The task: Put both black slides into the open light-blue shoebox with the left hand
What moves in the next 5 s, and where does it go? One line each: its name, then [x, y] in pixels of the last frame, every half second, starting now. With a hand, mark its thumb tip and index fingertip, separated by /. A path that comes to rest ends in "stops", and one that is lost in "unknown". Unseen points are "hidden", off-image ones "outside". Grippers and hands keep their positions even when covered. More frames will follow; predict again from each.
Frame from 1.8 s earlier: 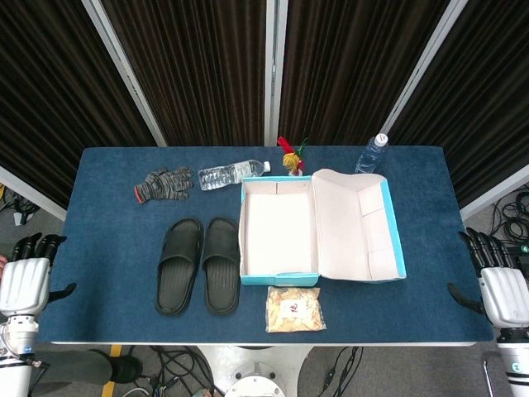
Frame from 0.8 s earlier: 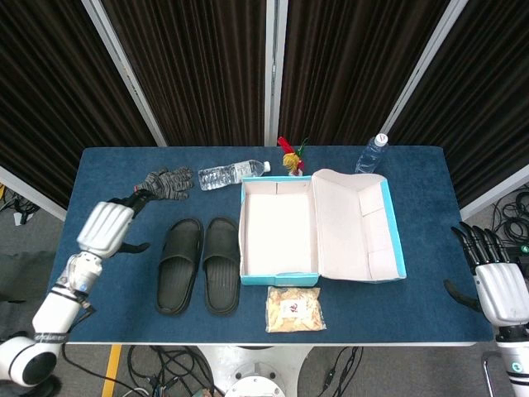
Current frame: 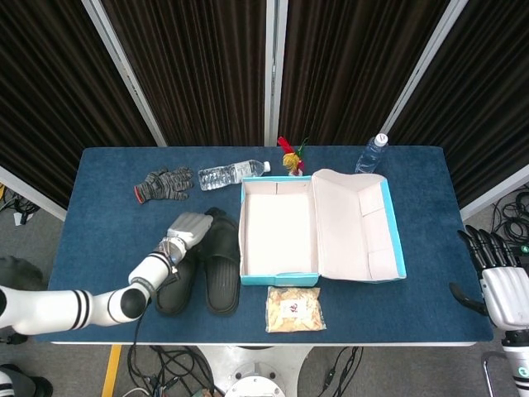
black slide: [222, 265] [222, 265] [215, 254] [208, 240] [224, 218] [267, 212] [284, 218] [289, 222] [292, 229] [293, 234] [291, 230]
left robot hand: [207, 253]/[231, 220] [211, 252]/[226, 229] [204, 241]/[216, 217] [196, 228]/[205, 200] [209, 212]/[215, 175] [252, 205]/[255, 169] [272, 210]/[273, 177] [277, 215]/[280, 183] [281, 225]/[286, 194] [279, 231]/[286, 199] [281, 224]/[288, 174]
right robot hand: [450, 284]/[459, 231] [454, 285]/[463, 232] [453, 284]/[462, 231] [453, 284]/[462, 231] [454, 285]/[463, 231] [456, 284]/[465, 231] [459, 283]/[468, 230] [461, 283]/[471, 230] [464, 284]/[474, 230] stops

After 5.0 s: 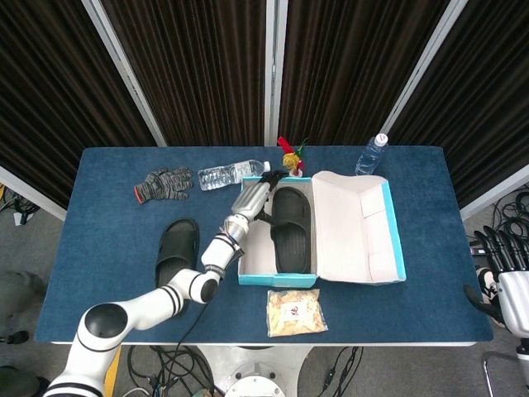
black slide: [177, 267] [177, 267] [177, 267] [177, 267] [176, 268] [180, 268] [182, 251] [201, 217] [236, 215] [263, 220] [262, 226]
left robot hand: [281, 224]/[288, 174] [260, 224]/[269, 170] [179, 251]/[189, 199] [178, 257]/[186, 222] [180, 259]/[188, 233] [181, 257]/[187, 233] [180, 242]/[186, 212] [191, 211]/[195, 174] [226, 209]/[231, 171] [253, 214]/[262, 177] [252, 221]/[260, 185]
right robot hand: [465, 286]/[474, 232] [460, 285]/[467, 231] [449, 283]/[455, 229] [450, 284]/[456, 230] [452, 285]/[460, 232] stops

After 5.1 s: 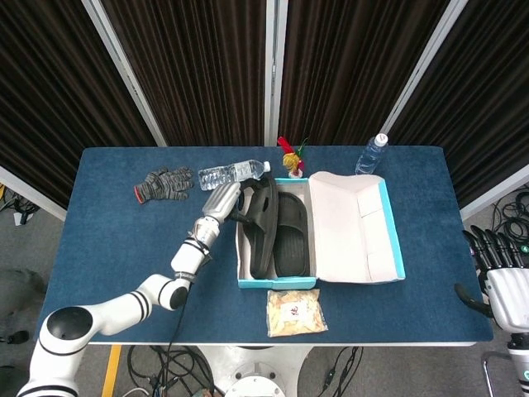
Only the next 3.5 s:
black slide: [261, 226] [256, 232] [255, 237] stops
left robot hand: [252, 222]/[260, 186] [250, 228]/[259, 194] [248, 234]/[257, 200] [242, 235]/[252, 187] [242, 234]/[256, 192] [247, 231]/[269, 198] [246, 228]/[262, 197] [236, 209]/[246, 188]

